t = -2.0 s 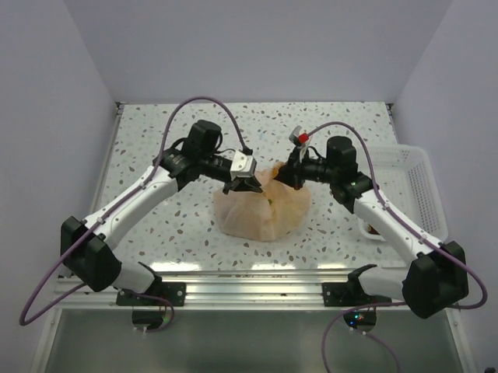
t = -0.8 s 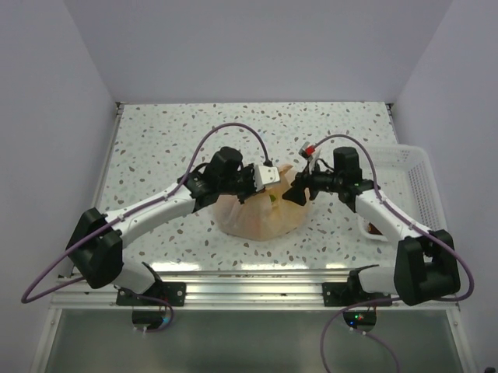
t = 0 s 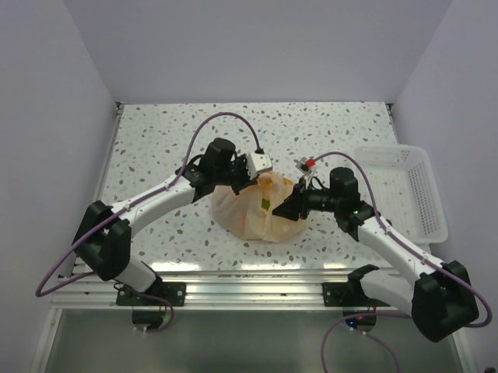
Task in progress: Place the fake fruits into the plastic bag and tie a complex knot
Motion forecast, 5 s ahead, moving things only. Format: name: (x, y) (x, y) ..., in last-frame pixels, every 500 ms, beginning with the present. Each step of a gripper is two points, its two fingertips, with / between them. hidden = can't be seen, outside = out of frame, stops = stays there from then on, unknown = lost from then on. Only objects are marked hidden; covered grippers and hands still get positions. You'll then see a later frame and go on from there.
robot's left gripper: (257, 181)/(257, 182) (262, 185)/(262, 185) (263, 185)/(263, 185) (262, 185)/(262, 185) (262, 185)/(262, 185) (262, 185)/(262, 185) (259, 193)/(259, 193) (259, 202)/(259, 202) (262, 201)/(262, 201) (264, 204)/(264, 204) (267, 207)/(267, 207)
robot's right gripper: (272, 212)/(275, 208) (274, 193)/(287, 177) (270, 198)/(275, 181) (275, 189)/(283, 173) (282, 180)/(288, 165) (286, 182)/(289, 170) (289, 172)/(289, 172) (287, 173)/(287, 173) (292, 188)/(300, 167) (279, 209)/(285, 185) (271, 186)/(271, 186)

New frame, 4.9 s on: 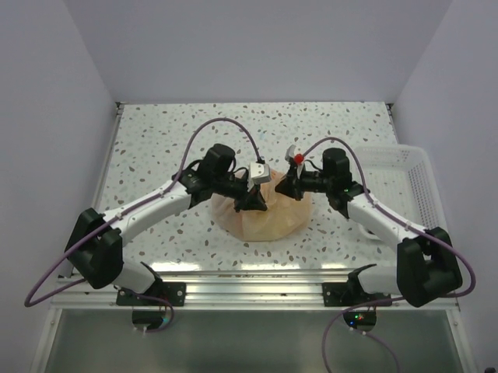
translucent orange plastic bag with fake fruits: (261, 207) (263, 207) (263, 207) (265, 205) (266, 204) (266, 205) (267, 207) (269, 211) (270, 213) stops
robot's left gripper: (267, 208)/(267, 208) (267, 190)/(267, 190) (274, 198)/(274, 198) (281, 191)/(281, 191) (281, 188)/(281, 188) (282, 189)/(282, 189) (283, 191)/(283, 191) (285, 200)/(285, 200) (286, 206)/(286, 206) (285, 208)/(285, 208) (285, 210)/(285, 210)
robot's right gripper: (271, 187)/(271, 187) (272, 188)/(272, 188) (266, 192)/(266, 192) (266, 193)/(268, 189) (309, 184)/(320, 168) (285, 178)/(288, 175) (278, 209)/(283, 200) (264, 212)/(271, 202) (295, 204)/(298, 199) (288, 196)/(289, 194) (278, 208)/(282, 199)

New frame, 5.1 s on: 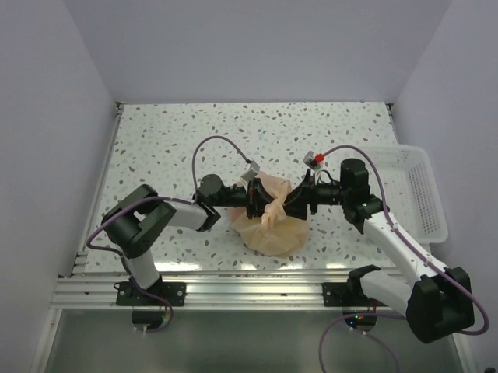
robot's left gripper: (285, 210)/(285, 210) (288, 210)/(288, 210) (292, 213)/(292, 213) (291, 212)/(291, 212) (293, 209)/(293, 209) (291, 210)/(291, 211) (288, 210)/(288, 210) (294, 211)/(294, 211) (294, 211)/(294, 211) (268, 199)/(268, 204) (254, 194)/(254, 212)
robot's right gripper: (278, 211)/(282, 201) (275, 213)/(279, 202) (277, 212)/(282, 200) (298, 207)/(300, 200) (290, 207)/(292, 202) (291, 207)/(291, 207) (291, 208)/(291, 208) (288, 209)/(289, 205) (289, 213)/(290, 210) (292, 206)/(292, 205) (291, 203)/(291, 202)

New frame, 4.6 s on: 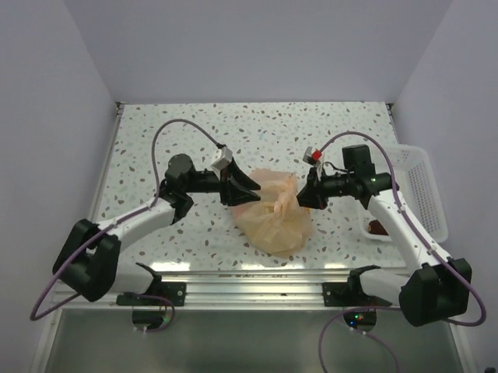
translucent orange plastic bag with fake fruits: (273, 213) (273, 213) (273, 213) (273, 213) (274, 212) (268, 209) (257, 205) stops
robot's left gripper: (260, 188)/(261, 197) (258, 201)/(258, 220) (272, 196)/(276, 212) (277, 205)/(277, 205) (250, 194)/(250, 194) (232, 185)/(232, 185) (205, 181)/(205, 181) (209, 179)/(219, 191) (211, 172)/(223, 192) (210, 177)/(220, 200) (212, 178)/(217, 203)
robot's right gripper: (292, 203)/(292, 202) (291, 203)/(291, 202) (290, 202)/(291, 201) (292, 202)/(292, 201) (304, 199)/(305, 199) (312, 194)/(312, 193) (326, 191)/(326, 191) (296, 201)/(307, 187) (280, 197)/(290, 193) (274, 196)/(281, 195) (279, 198)/(279, 198)

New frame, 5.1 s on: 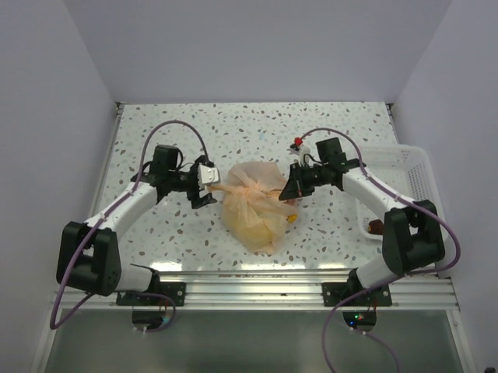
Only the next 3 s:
translucent orange plastic bag with fake fruits: (258, 205) (260, 204) (263, 204) (262, 201) (262, 194) (251, 174) (248, 169)
robot's left gripper: (214, 176)/(217, 200) (222, 186)/(222, 186) (218, 186)/(218, 186) (212, 187)/(212, 187) (210, 180)/(210, 180) (208, 140)/(208, 140) (207, 161)/(208, 164)
robot's right gripper: (280, 198)/(280, 198) (285, 193)/(285, 193) (303, 180)/(303, 180) (309, 185)/(309, 185) (310, 178)/(310, 178) (288, 140)/(288, 140) (283, 149)/(289, 146)

